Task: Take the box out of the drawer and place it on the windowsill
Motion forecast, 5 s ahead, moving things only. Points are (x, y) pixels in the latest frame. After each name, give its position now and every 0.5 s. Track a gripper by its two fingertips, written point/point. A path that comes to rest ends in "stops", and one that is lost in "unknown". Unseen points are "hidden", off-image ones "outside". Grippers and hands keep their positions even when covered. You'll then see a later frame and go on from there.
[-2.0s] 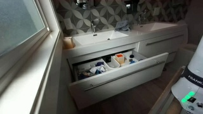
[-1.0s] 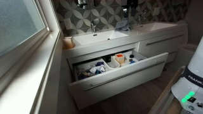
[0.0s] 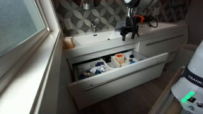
gripper: (132, 39)/(124, 41) (132, 46)/(123, 47) (131, 46)/(123, 47) (131, 48)/(122, 49) (131, 51)/(122, 51) (130, 52)/(121, 53) (130, 51)/(122, 52) (130, 53)/(122, 53) (128, 54)/(122, 55) (127, 56)/(122, 56) (125, 56)/(125, 56)

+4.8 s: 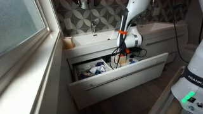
cream and orange box: (121, 59) (122, 59) (123, 60) (118, 56) (113, 51) (108, 47) (104, 43) (97, 36) (82, 19) (76, 13) (74, 14)
gripper: (126, 56)/(124, 56) (125, 56)/(125, 56) (126, 57)/(126, 57) (128, 54)/(128, 55) (124, 48)/(124, 48) (112, 42)/(112, 42) (112, 41)/(112, 41) (103, 32)/(102, 32) (86, 13)/(86, 13) (83, 10)/(82, 10) (83, 10)/(82, 10)

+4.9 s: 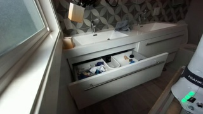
cream and orange box: (76, 13) (67, 16) (59, 20) (55, 24) (53, 25) stops
gripper: (83, 10)/(82, 10) (76, 13)/(76, 13) (66, 17)/(66, 17) (61, 21)/(61, 21) (59, 22)/(59, 22) (58, 22)/(58, 22) (60, 22)/(54, 22) (60, 16)/(47, 15) (59, 11)/(45, 10) (64, 17)/(53, 18) (63, 24)/(57, 26)

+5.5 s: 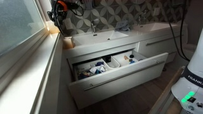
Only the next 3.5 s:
gripper: (61, 24)/(56, 25) (60, 24)/(55, 26) (60, 25)/(55, 26) (60, 25)/(55, 25) (59, 26)/(54, 26) (57, 23)/(52, 24) (59, 23)/(51, 24) (64, 16)/(52, 18)

